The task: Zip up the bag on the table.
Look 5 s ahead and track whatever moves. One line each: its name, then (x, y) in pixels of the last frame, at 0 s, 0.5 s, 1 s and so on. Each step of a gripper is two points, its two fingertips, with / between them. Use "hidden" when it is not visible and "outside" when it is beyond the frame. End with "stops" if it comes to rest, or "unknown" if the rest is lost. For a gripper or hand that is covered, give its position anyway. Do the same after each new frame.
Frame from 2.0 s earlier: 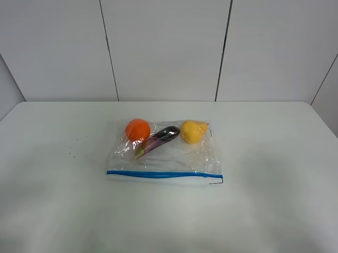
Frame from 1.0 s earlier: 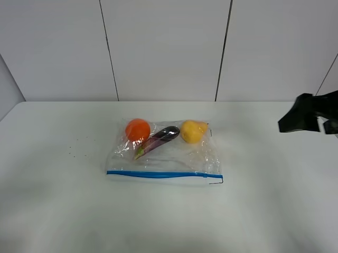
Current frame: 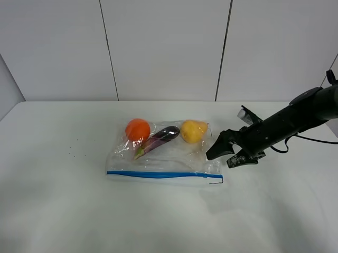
clear zip bag with produce: (164, 149) (164, 149) (164, 149) (164, 149) (164, 149) (163, 149) (163, 148) (161, 140) (161, 129) (159, 127) (159, 126)
right gripper: (208, 159)/(229, 167) (212, 159)/(228, 170) (205, 161)/(221, 173) (202, 161)/(212, 172) (205, 167)/(210, 172) (207, 169)/(208, 172) (206, 168)/(207, 171) (203, 157)/(203, 160) (204, 138)/(204, 141) (196, 131)/(196, 134) (193, 128)/(193, 132)

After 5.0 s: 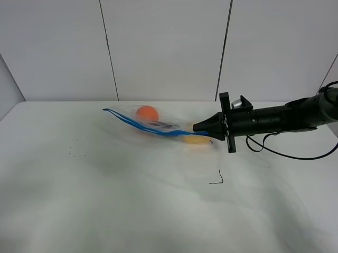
left gripper: outside outside (9, 28)/(29, 73) (89, 40)/(99, 82) (142, 74)/(146, 109) (174, 102)/(176, 132) (187, 109)/(190, 137) (185, 118)/(189, 141) (190, 126)/(192, 139) (191, 127)/(193, 138) (192, 130)/(193, 135)

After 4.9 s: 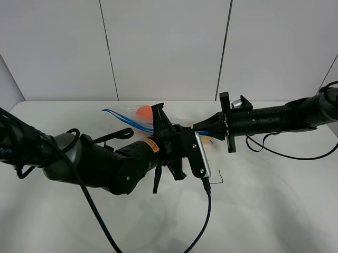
left gripper: (192, 130)/(193, 135) (192, 132)/(193, 133) (170, 126)/(170, 128) (145, 118)/(145, 120) (119, 110)/(120, 112) (108, 109)/(109, 111) (106, 109)/(107, 111) (103, 108)/(105, 111) (78, 111)/(85, 112) (72, 118)/(86, 120) (71, 126)/(91, 126)

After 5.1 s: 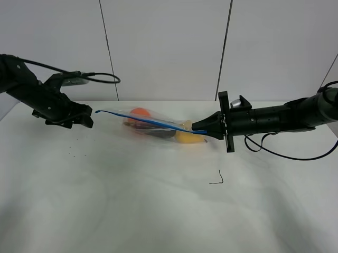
clear zip bag with produce: (154, 126) (154, 126) (154, 126) (154, 126) (154, 126) (154, 127) (154, 127) (154, 131) (153, 141) (153, 154) (153, 155)
left gripper: (70, 128)/(92, 127) (52, 119)/(78, 116) (29, 128)/(58, 125) (3, 138)/(35, 139) (0, 195)/(4, 194) outside outside outside outside outside outside
right gripper: (192, 127)/(192, 131) (192, 127)/(192, 131) (192, 127)/(192, 131) (192, 127)/(192, 131) (192, 127)/(192, 131) (192, 128)/(192, 132) (192, 129)/(192, 132) (192, 129)/(197, 136) (195, 130)/(209, 148) (215, 128)/(240, 142) (250, 120)/(281, 122)

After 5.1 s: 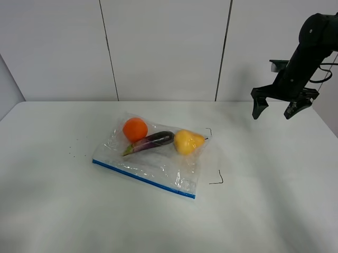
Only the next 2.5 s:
right gripper: (255, 119)/(287, 119) (270, 130)/(306, 129) (297, 169)/(334, 168) (328, 211)/(337, 211) outside outside

